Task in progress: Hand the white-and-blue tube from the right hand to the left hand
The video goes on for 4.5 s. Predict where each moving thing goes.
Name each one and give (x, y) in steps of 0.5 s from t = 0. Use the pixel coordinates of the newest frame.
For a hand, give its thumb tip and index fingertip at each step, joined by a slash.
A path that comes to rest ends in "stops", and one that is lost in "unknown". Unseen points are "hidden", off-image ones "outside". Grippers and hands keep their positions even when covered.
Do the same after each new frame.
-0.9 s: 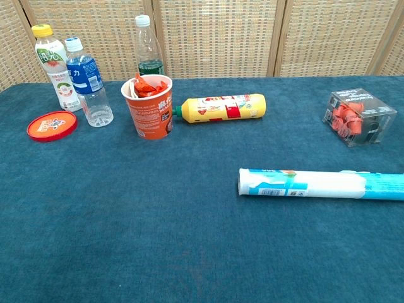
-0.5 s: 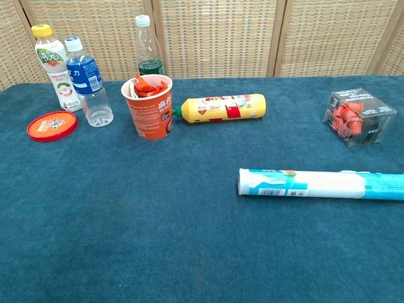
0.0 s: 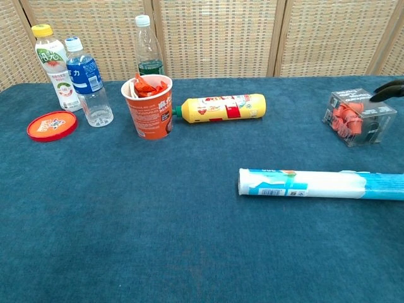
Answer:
white-and-blue tube: (328, 184) (328, 184) (329, 183) (331, 175) (309, 155) (263, 136) (232, 123) (224, 121) (225, 119) (223, 110)
left robot hand: outside outside outside outside outside outside (128, 128)/(158, 51) (177, 140)/(193, 90) (186, 135)/(191, 102) (186, 128)/(188, 95)
right robot hand: (403, 142)/(371, 100) (352, 196)/(324, 154) (348, 203)/(327, 168) (349, 191)/(336, 164) (329, 176)/(315, 144) (287, 157)/(274, 124) (256, 145)/(246, 110) (248, 144)/(239, 108) (250, 142)/(239, 106) (268, 138)/(242, 80)

